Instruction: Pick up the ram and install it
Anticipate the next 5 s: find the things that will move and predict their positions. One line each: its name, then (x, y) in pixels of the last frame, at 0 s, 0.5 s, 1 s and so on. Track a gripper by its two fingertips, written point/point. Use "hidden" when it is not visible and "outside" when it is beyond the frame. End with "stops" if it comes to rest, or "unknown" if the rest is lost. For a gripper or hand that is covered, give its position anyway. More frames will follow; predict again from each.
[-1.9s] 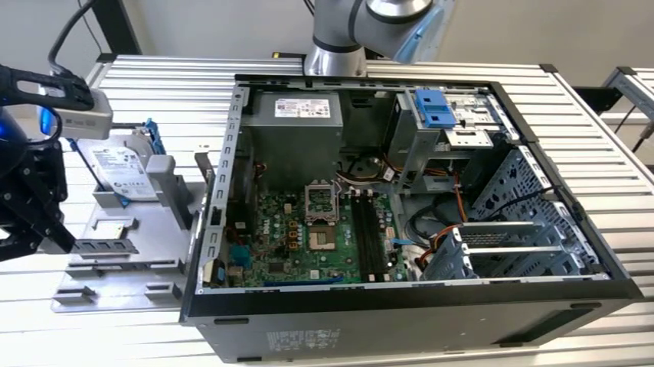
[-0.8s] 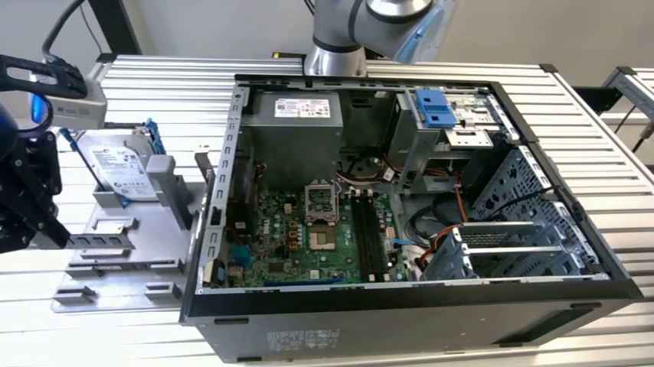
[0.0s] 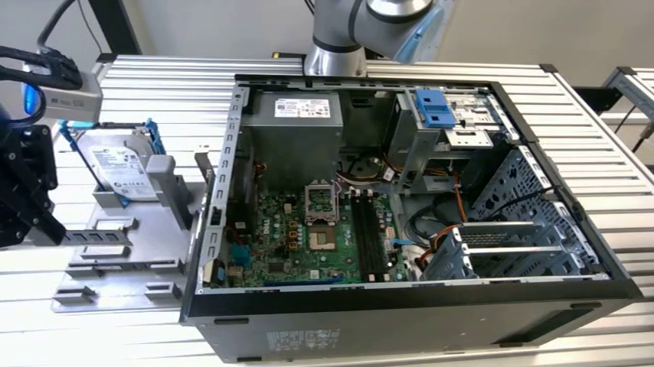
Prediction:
RAM stick: (53, 238) (50, 236) (47, 233) (44, 230) (41, 227) (38, 224) (35, 221) (32, 218) (30, 216) (28, 214) (24, 210)
gripper: (54, 238)/(54, 238) (51, 236)/(51, 236) (49, 234)/(49, 234) (45, 231)/(45, 231) (41, 228)/(41, 228) (37, 225)/(37, 225) (34, 222)/(34, 222) (31, 219)/(31, 219) (28, 217)/(28, 217) (26, 215)/(26, 215) (22, 212)/(22, 212)

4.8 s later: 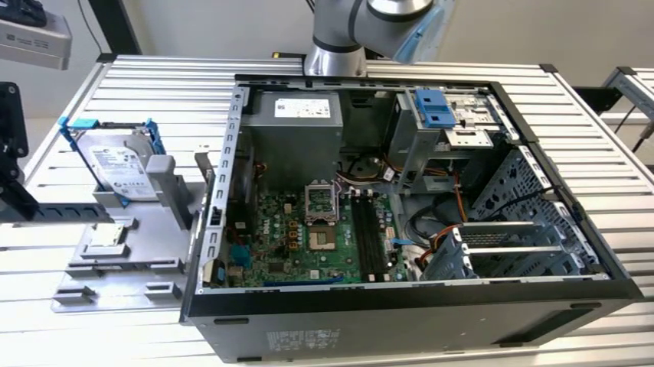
RAM stick: (27, 213) (19, 205) (12, 197) (5, 187) (1, 180) (3, 180) (27, 180) (48, 179) (66, 179) (85, 179) (103, 179)
gripper: (24, 214)/(24, 214) (17, 208)/(17, 208) (5, 197)/(5, 197) outside outside outside (23, 181)/(23, 181) (48, 181)/(48, 181) (69, 180)/(69, 180) (87, 180)/(87, 180) (105, 179)/(105, 179)

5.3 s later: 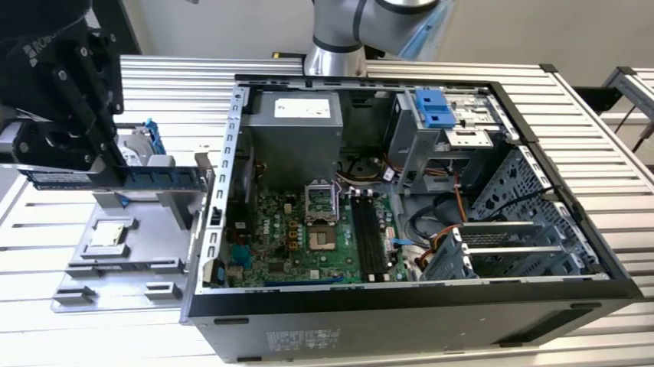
RAM stick: (114, 178) (131, 178) (145, 177) (160, 177) (175, 177) (186, 177) (201, 176) (215, 175) (226, 175) (237, 175) (247, 175)
gripper: (115, 179)/(115, 179) (130, 179)/(130, 179) (145, 178)/(145, 178) (161, 178)/(161, 178) (177, 178)/(177, 178) (190, 177)/(190, 177) (202, 177)/(202, 177) (214, 177)/(214, 177) (226, 176)/(226, 176) (237, 176)/(237, 176) (247, 176)/(247, 176)

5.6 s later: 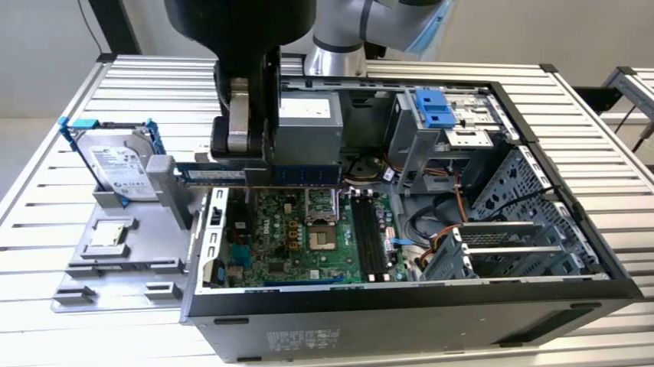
RAM stick: (260, 174) (268, 174) (278, 174) (287, 174) (296, 174) (307, 174) (319, 174) (330, 173) (341, 173) (354, 173) (365, 172)
gripper: (260, 176)/(260, 176) (269, 175)/(269, 175) (279, 175)/(279, 175) (289, 175)/(289, 175) (299, 175)/(299, 175) (309, 174)/(309, 174) (320, 174)/(320, 174) (331, 174)/(331, 174) (341, 174)/(341, 174) (354, 173)/(354, 173) (364, 173)/(364, 173)

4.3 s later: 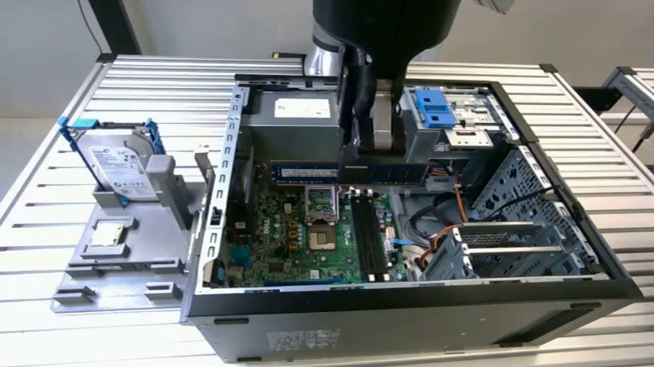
RAM stick: (349, 173) (361, 172) (372, 172) (383, 172) (393, 172) (403, 172) (412, 172) (422, 171) (430, 171) (439, 171) (447, 171)
gripper: (350, 173)/(350, 173) (360, 173)/(360, 173) (370, 173)/(370, 173) (380, 173)/(380, 173) (390, 172)/(390, 172) (400, 172)/(400, 172) (409, 172)/(409, 172) (418, 172)/(418, 172) (427, 171)/(427, 171) (436, 171)/(436, 171) (443, 171)/(443, 171)

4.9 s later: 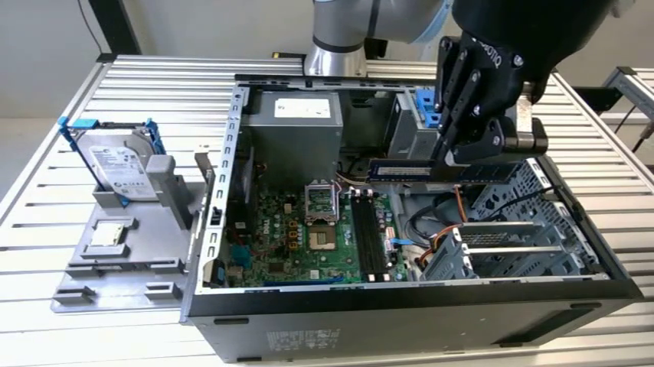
RAM stick: (446, 171) (454, 171) (462, 171) (470, 171) (470, 166) (460, 153) (450, 138) (439, 123) (431, 109) (428, 103) (428, 103)
gripper: (442, 171)/(442, 171) (450, 171)/(450, 171) (459, 171)/(459, 171) (467, 170)/(467, 170) (465, 166)/(465, 166) (456, 152)/(456, 152) (446, 136)/(446, 136) (436, 122)/(436, 122) (428, 109)/(428, 109) (425, 103)/(425, 103) (425, 103)/(425, 103)

